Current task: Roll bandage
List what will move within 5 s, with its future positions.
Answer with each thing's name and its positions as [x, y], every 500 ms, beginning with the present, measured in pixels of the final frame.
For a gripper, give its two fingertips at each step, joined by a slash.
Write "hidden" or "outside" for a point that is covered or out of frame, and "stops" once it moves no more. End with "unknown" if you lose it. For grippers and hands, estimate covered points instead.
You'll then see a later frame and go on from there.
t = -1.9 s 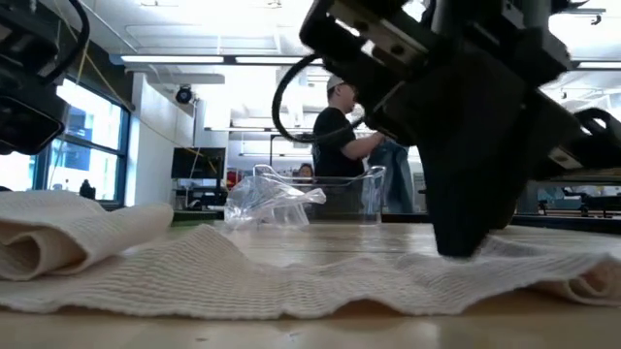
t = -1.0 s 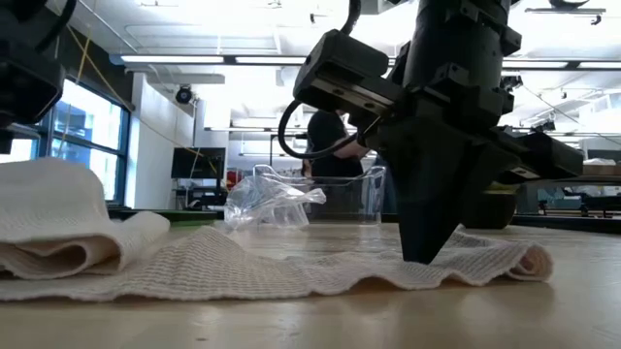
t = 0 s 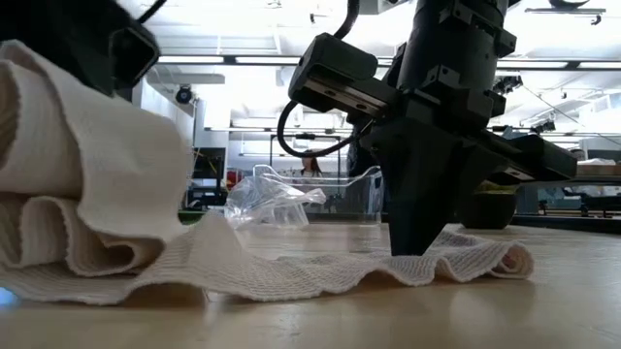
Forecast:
beige elastic bandage: [189, 228] [212, 229] [219, 248] [245, 250] [260, 252] [261, 256] [256, 265] [236, 270] [226, 262] [231, 259] [233, 258]
robot's left gripper: [93, 109]/[93, 109] [176, 98]/[182, 91] [249, 64]/[277, 12] [147, 71]/[163, 36] [172, 88]/[178, 69] [184, 136]/[184, 136] [180, 258]/[180, 258] [84, 296]/[84, 296] [78, 243]/[78, 243] [86, 231]/[86, 231] [93, 204]/[93, 204]
robot's right gripper: [402, 263]/[402, 263] [400, 263]/[400, 263] [389, 260]/[389, 260] [446, 272]/[446, 272] [457, 273]/[457, 273] [449, 271]/[449, 271] [509, 280]/[509, 280] [587, 293]/[587, 293] [558, 288]/[558, 288] [512, 247]/[512, 247] [439, 204]/[439, 204]

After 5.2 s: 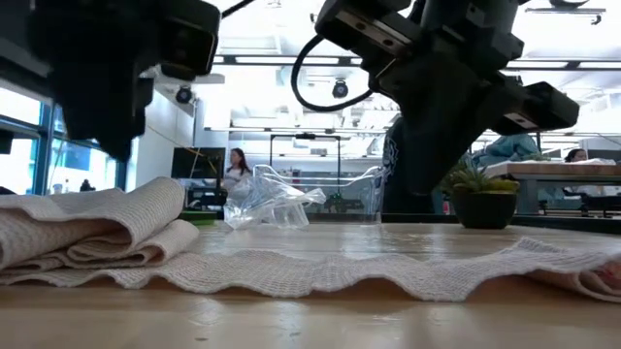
beige elastic bandage: [233, 258] [233, 258] [233, 258] [237, 257] [245, 257] [241, 259] [226, 267] [213, 270] [201, 265] [188, 236] [184, 233]
robot's left gripper: [122, 166]/[122, 166] outside outside outside/[25, 200] [30, 257]/[87, 221] [74, 232]/[77, 230] [18, 235]/[21, 234] outside outside outside outside
robot's right gripper: [418, 193]/[418, 193] [367, 175]/[381, 183] [344, 165]/[371, 184] [344, 158]/[372, 180] [337, 148]/[366, 173] [355, 195]/[359, 199] [336, 196]/[336, 196] [374, 268]/[374, 268] [390, 301]/[390, 301] [369, 311]/[369, 311] [363, 307]/[363, 307]

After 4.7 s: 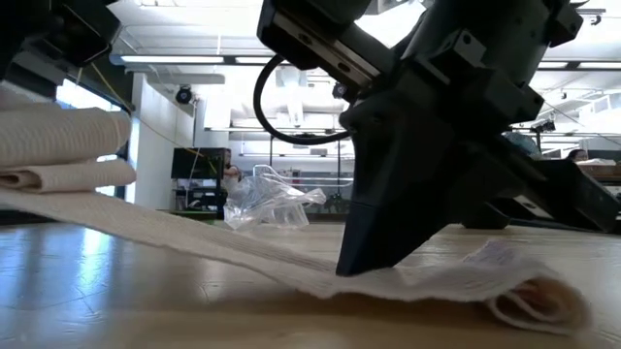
beige elastic bandage: [184, 223] [184, 240] [186, 228] [188, 216] [215, 238] [262, 255] [291, 255] [292, 255] [293, 256] [328, 257] [399, 259]
robot's left gripper: outside outside [61, 132]/[62, 131] [120, 123]/[124, 121] [216, 74]/[251, 39] outside/[11, 89] [35, 97]/[40, 88] [83, 115]/[84, 113] [117, 199]/[117, 199] [70, 267]/[70, 267] [112, 232]/[112, 232]
robot's right gripper: [365, 309]/[365, 309] [359, 304]/[359, 304] [353, 301]/[353, 301] [351, 301]/[351, 301] [350, 300]/[350, 300] [355, 289]/[355, 289] [381, 241]/[391, 246] [462, 163]/[516, 183] [512, 253]/[575, 261] [509, 288]/[568, 301] outside

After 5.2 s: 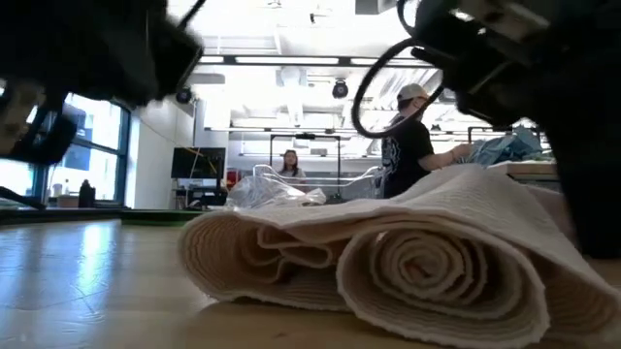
beige elastic bandage: [432, 261] [423, 253] [415, 245] [410, 245] [405, 245] [430, 240] [476, 233] [480, 219] [463, 215] [442, 217] [417, 220]
robot's left gripper: [136, 123]/[136, 123] [250, 158]/[250, 158] [283, 158]/[283, 157] [169, 86]/[169, 86] [386, 212]/[386, 212] [435, 271]/[435, 271] [449, 204]/[449, 204] [425, 146]/[425, 146] [253, 92]/[253, 92] [334, 177]/[334, 177] [338, 182]/[338, 182]
robot's right gripper: [604, 258]/[606, 258] [530, 230]/[530, 230] [494, 134]/[494, 134] [523, 166]/[523, 166] [514, 168]/[514, 168] [514, 165]/[514, 165] [587, 142]/[587, 142] [582, 112]/[582, 112] [531, 109]/[538, 115] [518, 114]/[519, 115] [471, 118]/[471, 118]

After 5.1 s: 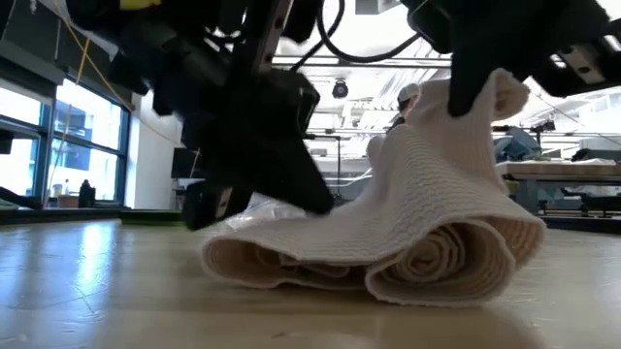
beige elastic bandage: [412, 221] [408, 227] [403, 233] [398, 238] stops
clear plastic bag: [269, 203] [269, 203] [269, 203] [269, 203] [269, 203] [269, 203] [269, 203] [265, 203] [258, 203] [252, 193] [273, 136]
robot's left gripper: [329, 204]/[329, 204] [311, 242]/[311, 242] [330, 232]/[330, 232] [338, 220]/[338, 220] [321, 145]/[326, 138] [297, 136]/[316, 114] [290, 155]/[314, 140] [297, 184]/[322, 181] [288, 188]/[311, 192] [283, 197]/[286, 198] [291, 95]/[291, 95]
robot's right gripper: [461, 120]/[461, 121] [429, 123]/[429, 123] [374, 79]/[396, 108] [353, 49]/[388, 98] [405, 48]/[431, 80] [434, 54]/[456, 74] [469, 85]/[492, 92] [470, 87]/[495, 92] [465, 85]/[489, 91] [465, 86]/[489, 90] [449, 73]/[464, 80]

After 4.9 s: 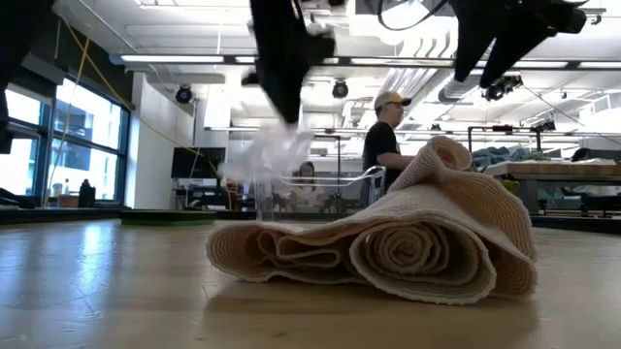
clear plastic bag: [269, 155] [290, 61] [303, 19] [309, 12] [274, 2] [264, 8] [277, 9] [280, 5] [279, 7] [291, 24] [301, 50]
robot's left gripper: [291, 133]/[291, 133] outside outside outside outside outside outside outside outside outside outside
robot's right gripper: [460, 82]/[482, 87] outside outside outside outside outside outside outside outside outside [364, 2]/[364, 2]

